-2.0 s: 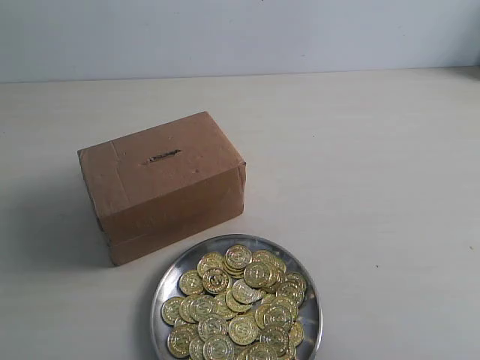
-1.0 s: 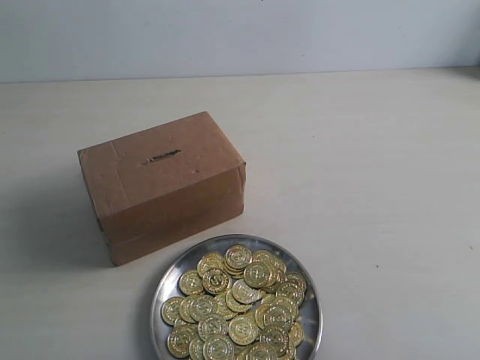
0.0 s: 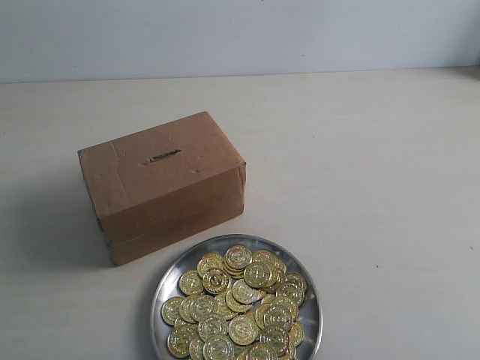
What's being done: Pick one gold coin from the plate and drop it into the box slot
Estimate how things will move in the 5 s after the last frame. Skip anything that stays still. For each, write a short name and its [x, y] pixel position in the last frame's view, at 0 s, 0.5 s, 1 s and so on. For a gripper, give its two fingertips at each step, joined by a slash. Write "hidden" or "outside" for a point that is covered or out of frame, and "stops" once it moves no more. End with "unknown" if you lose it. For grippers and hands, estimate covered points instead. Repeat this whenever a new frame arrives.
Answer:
robot's right gripper: outside outside outside outside [243, 159]/[244, 157] [224, 262]/[225, 260] [225, 298]/[225, 294] [200, 331]/[200, 325] outside/[213, 332] outside/[219, 324] outside/[218, 325]

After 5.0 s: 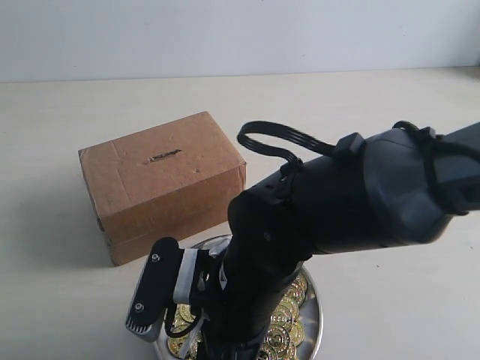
robot's right gripper: outside/[218, 325] outside/[218, 325] outside/[221, 328] outside/[217, 325] outside/[224, 330] outside/[224, 332] outside/[223, 332] outside/[226, 322] outside/[229, 326] outside/[227, 332] [222, 358]/[230, 317]

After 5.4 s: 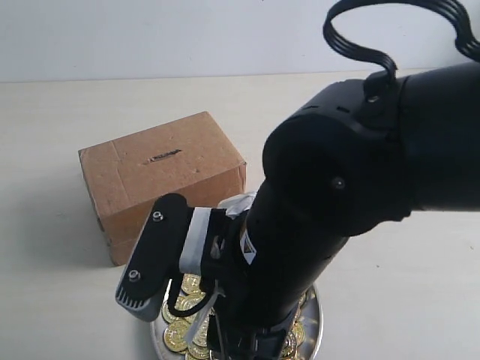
robot's left gripper: outside outside [8, 202]/[9, 201] [113, 241]/[123, 228] [155, 246]/[167, 252] [172, 239]/[181, 256] [180, 247]/[190, 264] [199, 246]/[208, 265] [202, 229]/[212, 247] [200, 224]/[213, 237] [200, 226]/[213, 234]
robot's right gripper: outside/[229, 315] [221, 355]/[221, 305] [217, 303]/[217, 258] [202, 285]/[205, 241] [199, 283]/[203, 239] [198, 282]/[203, 238] [198, 282]/[202, 238] [201, 282]/[205, 238] [197, 280]/[203, 237] [191, 275]/[198, 232] [183, 266]/[191, 224]

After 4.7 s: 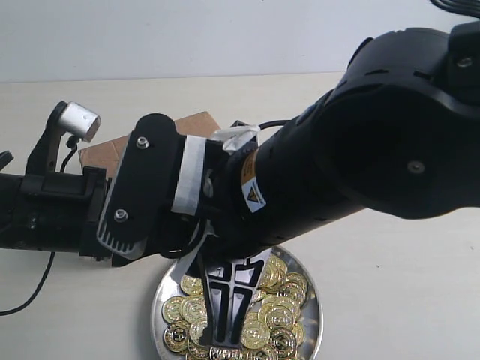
robot's left gripper: [200, 225]/[213, 236] [199, 227]/[213, 234] [202, 230]/[209, 232] [204, 233]/[205, 233] [205, 231]/[206, 231] [203, 198]/[204, 199] [186, 117]/[187, 118] [169, 128]/[169, 129] [174, 141]/[175, 142] [174, 149]/[175, 151] [171, 149]/[177, 161]
robot's right gripper: [185, 270]/[193, 227] [182, 262]/[190, 220] [182, 259]/[190, 217] [183, 255]/[190, 216] [186, 264]/[203, 195] [244, 242]/[251, 215] [275, 206]/[276, 205] [355, 174]/[355, 174] [424, 158]/[425, 157] stops

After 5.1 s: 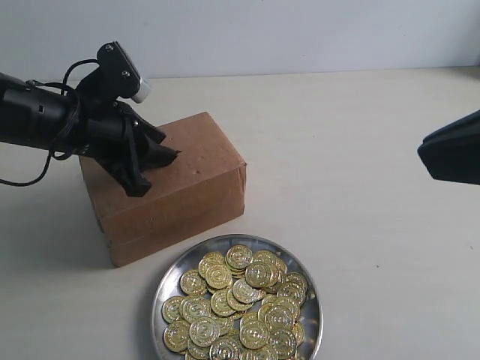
robot's left gripper: [168, 143]/[180, 165] [152, 80]/[153, 80] outside outside outside outside outside outside outside outside outside
robot's right gripper: [425, 161]/[425, 160] [400, 110]/[400, 110] outside outside outside outside outside outside outside outside outside

